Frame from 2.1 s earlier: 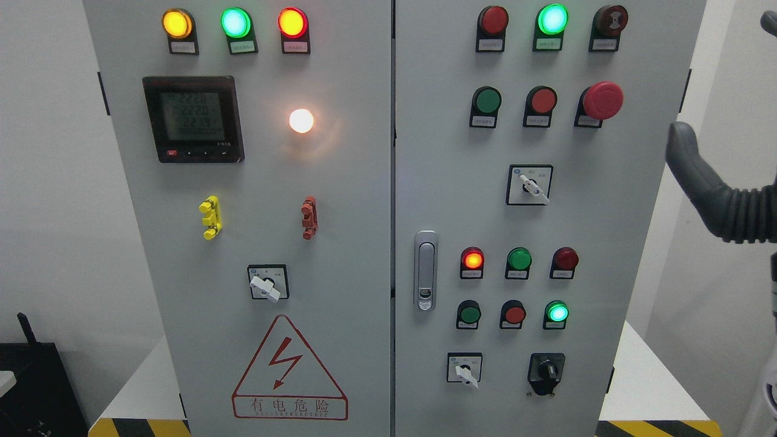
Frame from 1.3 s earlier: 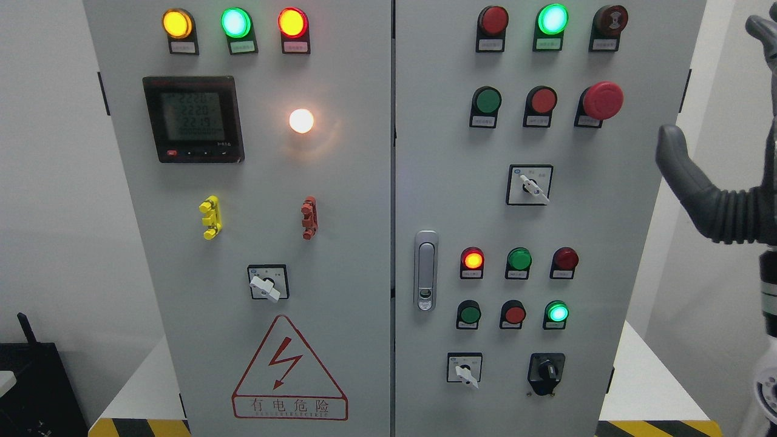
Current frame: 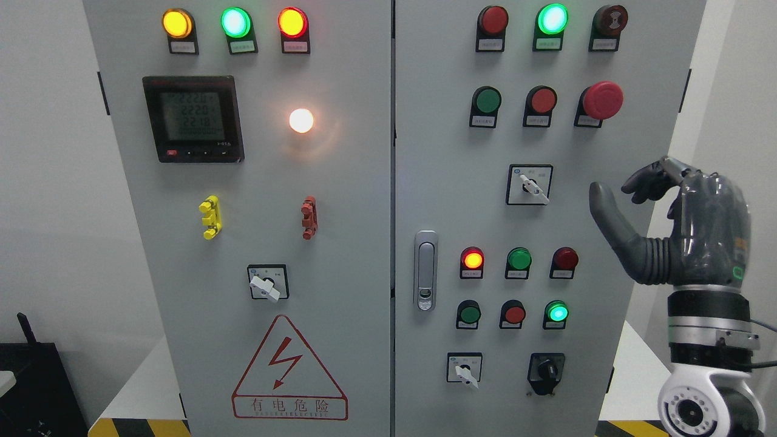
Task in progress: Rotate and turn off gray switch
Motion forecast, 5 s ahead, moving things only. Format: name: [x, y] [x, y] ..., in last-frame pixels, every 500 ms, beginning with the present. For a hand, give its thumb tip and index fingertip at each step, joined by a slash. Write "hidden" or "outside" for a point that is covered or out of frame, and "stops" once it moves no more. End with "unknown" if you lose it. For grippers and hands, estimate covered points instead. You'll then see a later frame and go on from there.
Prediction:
gray five-fingered robot hand: [597, 186]/[624, 188] [565, 200]/[596, 209] [548, 198]/[583, 200] [539, 197]/[573, 198] [531, 195]/[565, 195] [525, 194]/[560, 194] [520, 194]/[555, 193] [519, 190]/[552, 192] stops

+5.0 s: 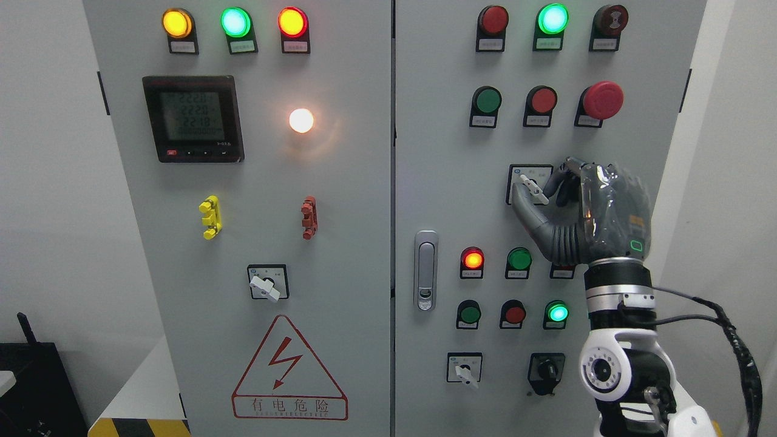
gray five-fingered robot hand: [517, 186]/[546, 193] [517, 185]/[546, 194] [516, 181]/[545, 194] [514, 179]/[542, 195] [512, 178]/[539, 197] [510, 178]/[537, 199] [509, 177]/[534, 200] [516, 176]/[543, 194] [523, 174]/[551, 188] [531, 193]/[568, 180] [540, 227]/[589, 169]

